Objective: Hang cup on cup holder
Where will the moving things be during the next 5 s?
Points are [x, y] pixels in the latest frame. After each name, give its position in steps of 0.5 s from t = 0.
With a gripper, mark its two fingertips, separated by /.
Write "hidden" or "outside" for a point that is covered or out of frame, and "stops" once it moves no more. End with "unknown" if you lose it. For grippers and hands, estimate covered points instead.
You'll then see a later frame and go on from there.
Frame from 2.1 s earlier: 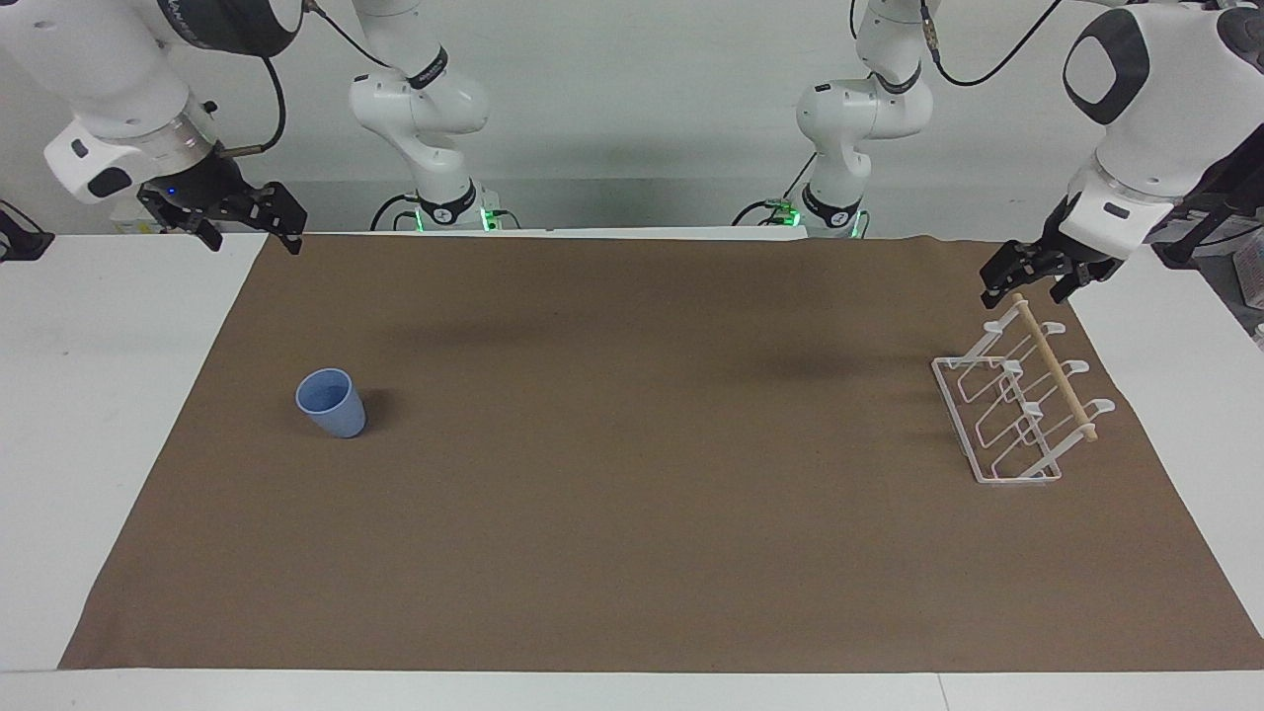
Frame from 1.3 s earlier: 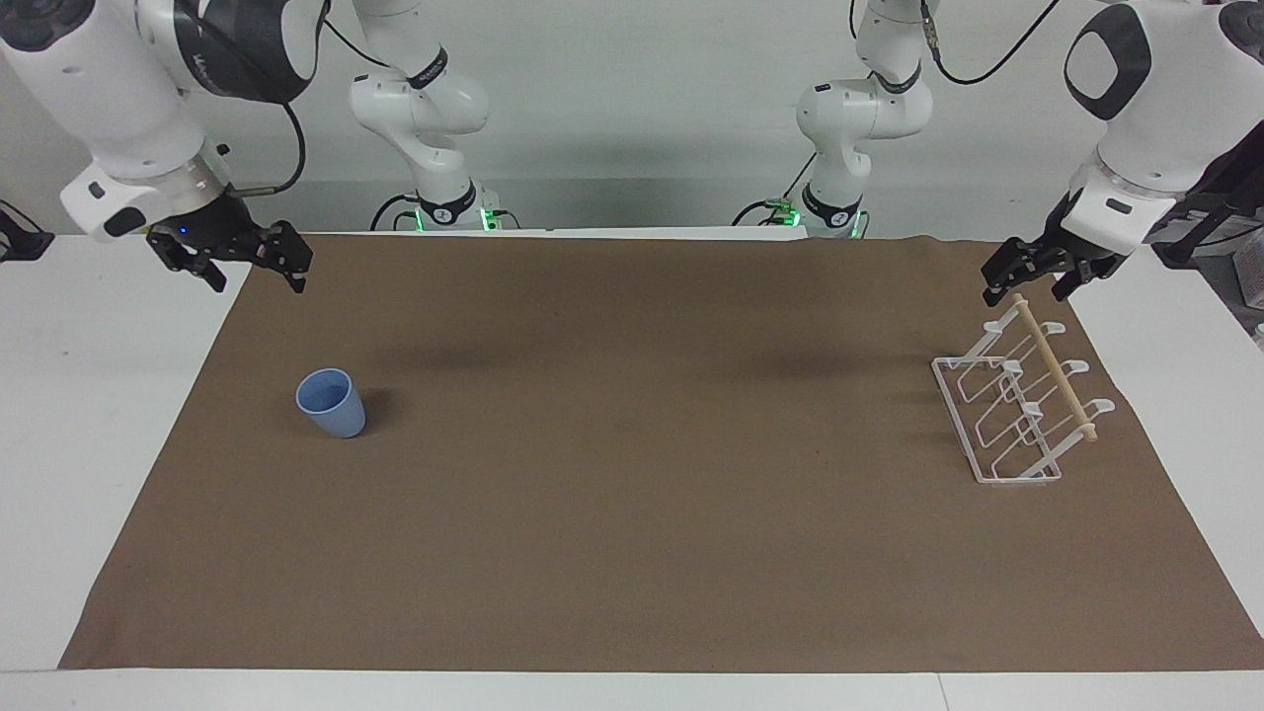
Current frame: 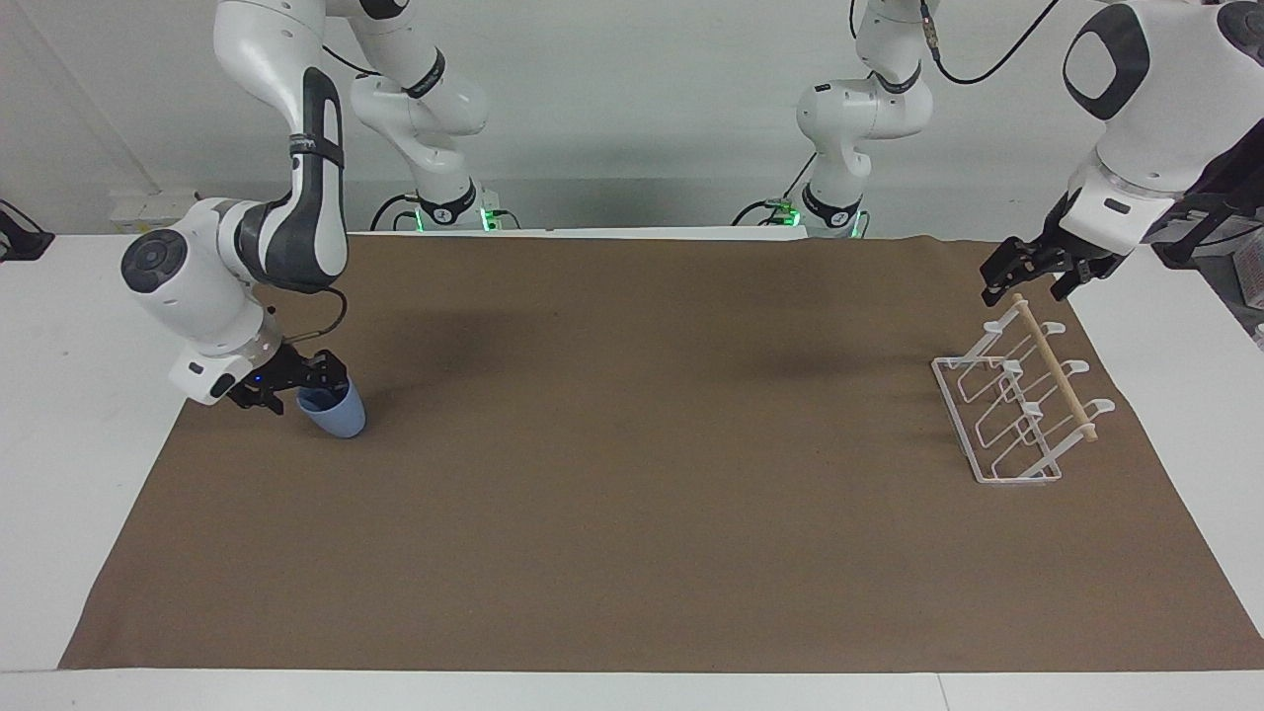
blue plastic cup: [332, 403] [332, 403] [350, 394] [507, 361] [640, 325] [715, 312] [725, 312] stops
robot's left gripper: [992, 299]/[1056, 293] [991, 299]/[1056, 293] [992, 299]/[1056, 293] [992, 299]/[1056, 293] [992, 299]/[1057, 293] [984, 284]/[1046, 274] [877, 300]/[912, 272] [815, 325]/[813, 282] [773, 326]/[762, 279] [757, 349]/[740, 302] [740, 352]/[725, 310]
robot's right gripper: [283, 409]/[339, 395] [307, 410]/[327, 404] [326, 403]/[329, 402] [492, 370]/[494, 369] [617, 332]/[618, 331] [697, 312]/[698, 312] [709, 312]/[711, 311] stops

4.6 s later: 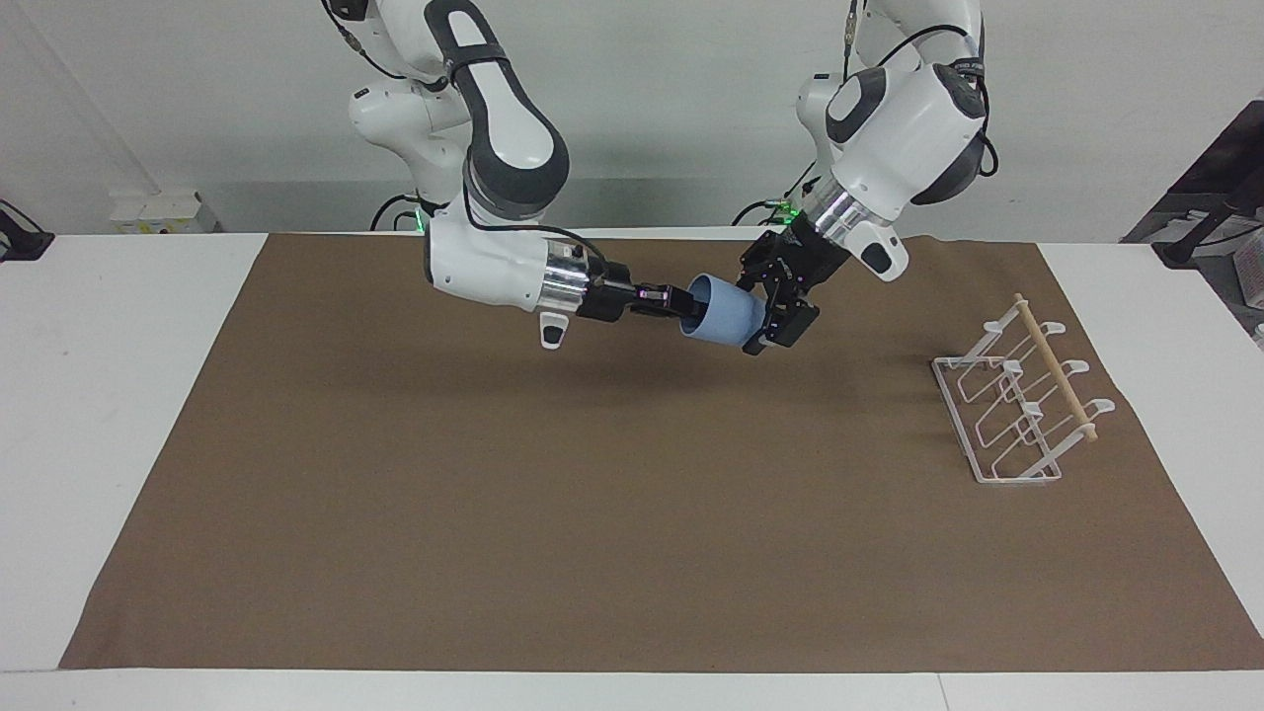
blue plastic cup: [727, 312] [725, 312] [739, 318] [825, 342] [959, 354] [1059, 383] [1081, 402] [1062, 406] [1036, 414] [1010, 425] [1005, 430]
robot's left gripper: [750, 351]/[734, 303] [738, 351]/[725, 313] [749, 353]/[736, 314] [839, 374]/[825, 336] [988, 382]/[975, 343] [1100, 405]/[1096, 360] [1109, 431]/[1107, 385] [1081, 427]/[1078, 383] [1067, 432]/[1065, 389] [1050, 436]/[1051, 382] [1041, 430]/[1050, 372]
robot's right gripper: [712, 312]/[713, 312] [711, 313]/[712, 313] [704, 316]/[715, 315] [598, 332]/[637, 319] [428, 365]/[481, 363] [296, 304]/[363, 313] [240, 246]/[313, 254] stops

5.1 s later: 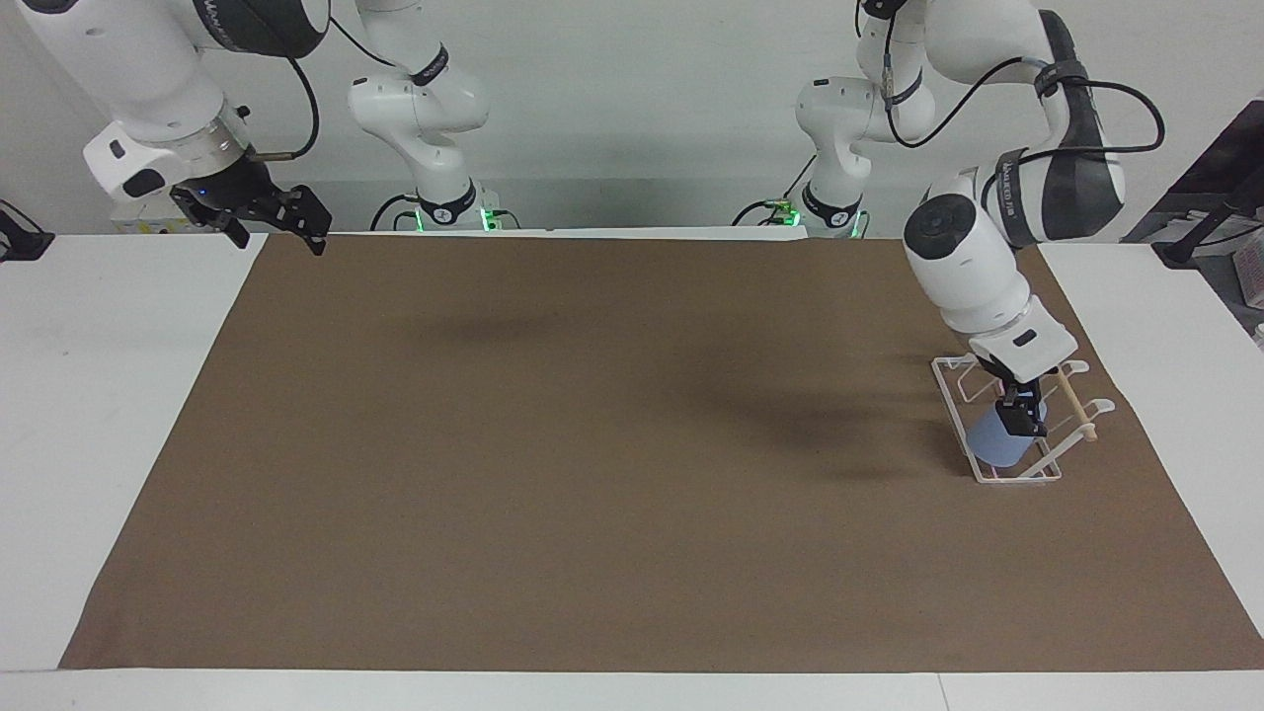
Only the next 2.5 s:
robot's left gripper: [1040, 429]/[1051, 372] [998, 409]/[1026, 362] [987, 344]/[1047, 322] [999, 301]/[1065, 296] [1003, 290]/[1071, 285] [1001, 286]/[1069, 280]

